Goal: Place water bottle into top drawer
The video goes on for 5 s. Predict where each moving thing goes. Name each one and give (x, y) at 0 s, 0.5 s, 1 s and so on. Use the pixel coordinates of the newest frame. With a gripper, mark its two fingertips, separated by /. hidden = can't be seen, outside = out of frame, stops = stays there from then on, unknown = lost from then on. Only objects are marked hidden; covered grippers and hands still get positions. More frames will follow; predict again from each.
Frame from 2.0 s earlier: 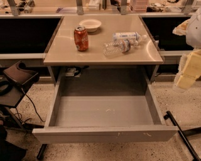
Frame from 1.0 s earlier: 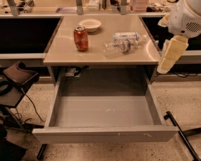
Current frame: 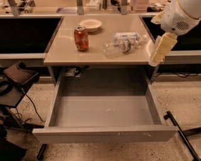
clear ribbed water bottle: (119, 47) (119, 47) (119, 47) (119, 47) (119, 47) (119, 46) (119, 47) (118, 47) (121, 43) (126, 36) (131, 30)
white-labelled plastic bottle: (129, 37) (129, 37) (129, 37) (130, 37) (132, 37) (134, 37) stops
robot gripper: (152, 64)/(152, 21) (140, 59)/(137, 20) (129, 54)/(123, 20) (121, 52)/(113, 22) (120, 56)/(114, 28) (120, 59)/(115, 35) (116, 59)/(114, 38) (114, 55)/(113, 41) (116, 49)/(116, 37) (120, 43)/(121, 30) (123, 36)/(125, 23)

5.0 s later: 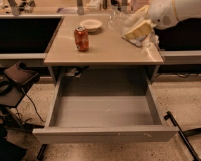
clear ribbed water bottle: (131, 30) (124, 38) (119, 47) (113, 60) (108, 73) (105, 78) (102, 84) (100, 99) (101, 113) (104, 114) (106, 114)
robot gripper: (123, 36)/(125, 23) (118, 47)/(120, 33) (113, 55)/(116, 41) (107, 67)/(110, 54) (103, 78)/(105, 67) (100, 84)/(102, 74) (97, 90)/(99, 80) (94, 104)/(98, 95) (93, 116)/(97, 108) (96, 119)/(100, 110) (97, 119)/(102, 109)

